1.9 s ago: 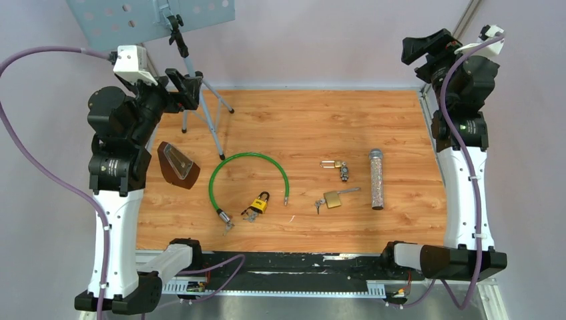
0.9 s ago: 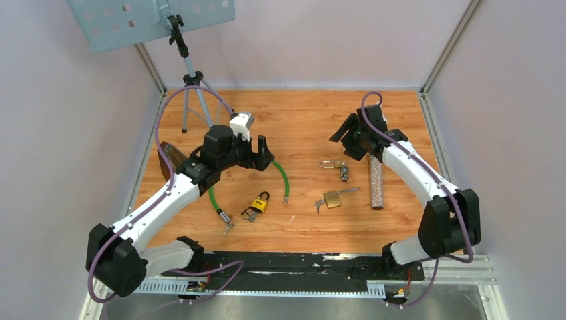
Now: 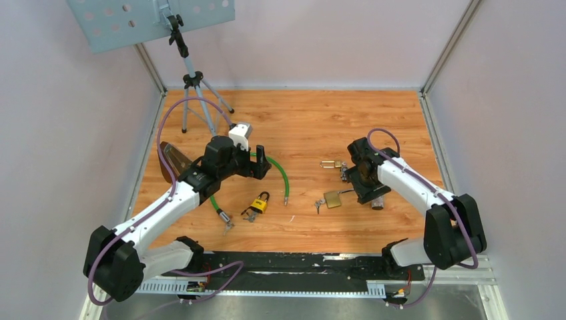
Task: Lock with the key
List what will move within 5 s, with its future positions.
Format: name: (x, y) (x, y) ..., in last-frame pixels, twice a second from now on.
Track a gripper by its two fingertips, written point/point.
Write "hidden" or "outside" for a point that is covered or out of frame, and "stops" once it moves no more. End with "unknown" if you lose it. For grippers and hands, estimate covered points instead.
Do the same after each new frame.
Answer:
large brass padlock: (337, 197) (337, 197) (333, 179) (330, 161) (327, 130) (328, 104) (325, 99) (322, 97) stops
silver keys on a ring: (319, 205) (319, 205) (317, 190) (315, 175) (315, 148) (314, 125) (309, 120) hidden hidden hidden hidden
robot's left gripper: (249, 159)/(270, 165) (249, 159)/(270, 165) (246, 157)/(267, 163) (251, 149)/(272, 156) (283, 120)/(298, 135) (314, 107)/(332, 128) (311, 95)/(329, 110) (315, 95)/(327, 106) (316, 99)/(324, 107) (309, 97)/(319, 105) (310, 97)/(320, 106)
robot's right gripper: (350, 183)/(359, 200) (353, 182)/(358, 196) (354, 188)/(354, 189) (346, 151)/(346, 152) (337, 110)/(338, 110) (342, 88)/(342, 89) (339, 81)/(340, 82) (336, 80)/(337, 80) stops

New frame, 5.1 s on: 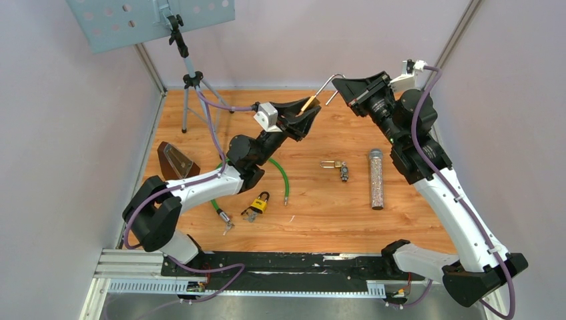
large brass padlock: (317, 98) (310, 95) (292, 98) (286, 120) (285, 119) (282, 114) (283, 110) (284, 107) (286, 103) (288, 101) (287, 97)
silver keys on a ring: hidden hidden (272, 119) (258, 129) (257, 126) (257, 122) (258, 123) (260, 121) (263, 118) (265, 116) (264, 112)
robot's left gripper: (312, 98)/(320, 106) (312, 102)/(314, 104) (279, 96)/(280, 98) (280, 121)/(280, 123) (281, 119)/(280, 121) (280, 115)/(279, 117) (282, 112)/(282, 113) (284, 110)/(284, 111) (286, 103)/(286, 104) (289, 102)/(290, 103) (290, 99)/(291, 100)
robot's right gripper: (335, 80)/(335, 81) (336, 86)/(336, 87) (321, 110)/(338, 104) (313, 122)/(323, 111) (310, 119)/(310, 119) (306, 114)/(306, 113) (305, 105)/(305, 104) (302, 101)/(303, 100) (301, 95)/(302, 95) (305, 95)/(307, 95) (306, 92)/(307, 92)

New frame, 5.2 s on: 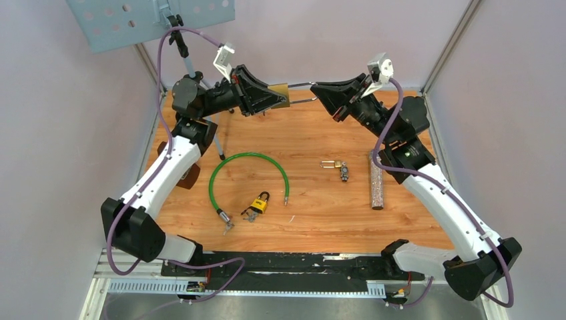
large brass padlock: (287, 95) (289, 83) (293, 86) (299, 106) (303, 107) (300, 100) (299, 101) (298, 104) (299, 107) (299, 107) (306, 101)
silver keys on a ring: (264, 110) (264, 100) (270, 102) (275, 125) (283, 129) (281, 125) (281, 126) (274, 127) (274, 131) (278, 131) (278, 128)
robot's left gripper: (290, 97)/(291, 99) (295, 85)/(295, 88) (301, 87)/(301, 90) (303, 110)/(303, 111) (303, 109)/(303, 109) (298, 101)/(298, 100) (298, 103)/(297, 102) (299, 103)/(296, 100) (285, 108)/(280, 109) (288, 120)/(285, 124) (285, 121)/(285, 121)
robot's right gripper: (304, 90)/(305, 89) (307, 80)/(308, 78) (310, 80)/(311, 78) (302, 113)/(317, 98) (300, 110)/(311, 107) (304, 95)/(308, 98) (301, 83)/(303, 86) (300, 88)/(300, 88) stops

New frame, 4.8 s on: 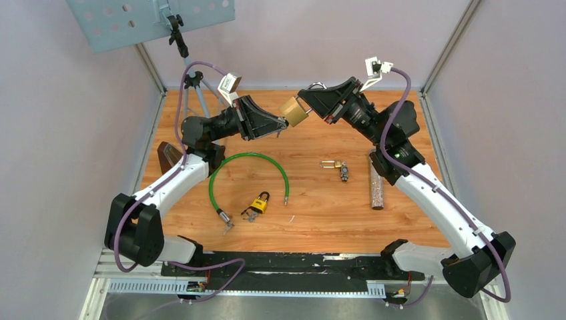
large brass padlock: (299, 106) (319, 92) (307, 109) (299, 147) (297, 144) stops
silver keys on a ring: (280, 128) (274, 126) (281, 126) (282, 136) (280, 139) stops
robot's left gripper: (286, 123)/(286, 123) (276, 125)/(276, 125) (284, 121)/(284, 121) (284, 133)/(284, 133) (270, 137)/(281, 135) (261, 120)/(280, 119) (254, 111)/(275, 112) (248, 113)/(269, 115) (243, 115)/(265, 116) (242, 121)/(263, 122) (251, 137)/(269, 137)
robot's right gripper: (299, 91)/(300, 91) (321, 77)/(322, 77) (309, 97)/(309, 97) (296, 136)/(297, 137) (291, 130)/(294, 132) (304, 121)/(320, 130) (320, 147)/(336, 142) (322, 159)/(331, 147) (322, 166)/(329, 154) (326, 166)/(328, 161) (322, 164)/(324, 160)

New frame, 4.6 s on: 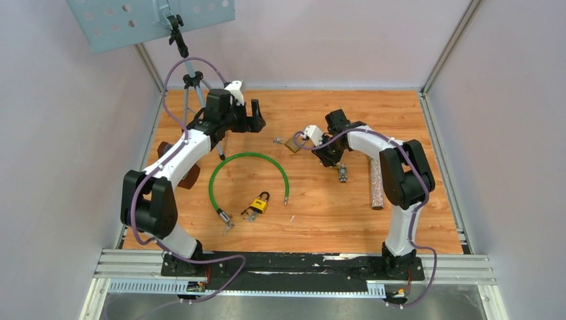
small brass padlock: (333, 164) (323, 169) (317, 172) (317, 172) (317, 172) (316, 172) (314, 168) (311, 147) (301, 147) (293, 151) (289, 152)
key with grey figurine keychain: (343, 173) (341, 171) (340, 169) (340, 169) hidden hidden hidden (308, 151) (302, 155) (293, 162) (287, 162)
robot's left gripper: (243, 122)/(264, 123) (253, 139)/(271, 140) (272, 148)/(288, 153) (265, 143)/(283, 147) (261, 144)/(280, 147) (260, 144)/(279, 147) (258, 141)/(277, 145) (268, 126)/(282, 136) (276, 126)/(280, 143) (287, 147)/(285, 162) (290, 149)/(287, 159)
robot's right gripper: (325, 165)/(327, 161) (321, 162)/(323, 158) (316, 161)/(321, 156) (312, 161)/(321, 156) (318, 177)/(329, 173) (319, 174)/(325, 172) (317, 170)/(321, 169) (305, 145)/(308, 147) (301, 145)/(302, 146) (293, 152)/(293, 152) (289, 154)/(288, 155)

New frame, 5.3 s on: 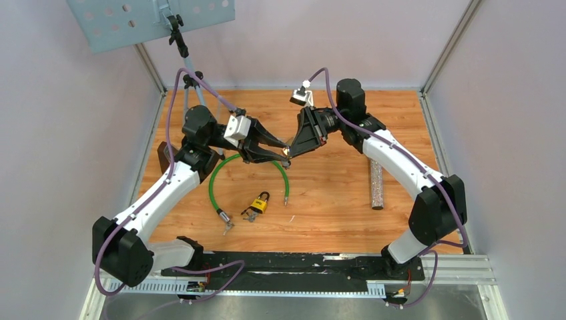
small brass padlock: (288, 151) (286, 154) (286, 155) (287, 143) (286, 142) (284, 141) (283, 139) (284, 133) (285, 125) (285, 112) (282, 108)
key with grey figurine keychain: (286, 164) (282, 165) (285, 169) (283, 157) (280, 156) (278, 155) (275, 154) (275, 150) (275, 143) (272, 132) (268, 129)
robot's left gripper: (289, 150)/(287, 159) (289, 152)/(285, 166) (287, 160)/(287, 160) (286, 147)/(286, 147) (284, 146)/(284, 146) (283, 146)/(283, 146) (283, 143)/(283, 143) (280, 123)/(286, 151) (278, 105)/(286, 133) (281, 98)/(281, 116) (280, 99)/(278, 114)
robot's right gripper: (288, 154)/(287, 155) (286, 156)/(285, 156) (287, 158)/(285, 159) (313, 135)/(311, 136) (294, 135)/(300, 119) (286, 132)/(289, 124) (285, 135)/(287, 131) (287, 135)/(287, 134) (292, 120)/(293, 118) (295, 106)/(295, 104) (291, 103)/(291, 102)

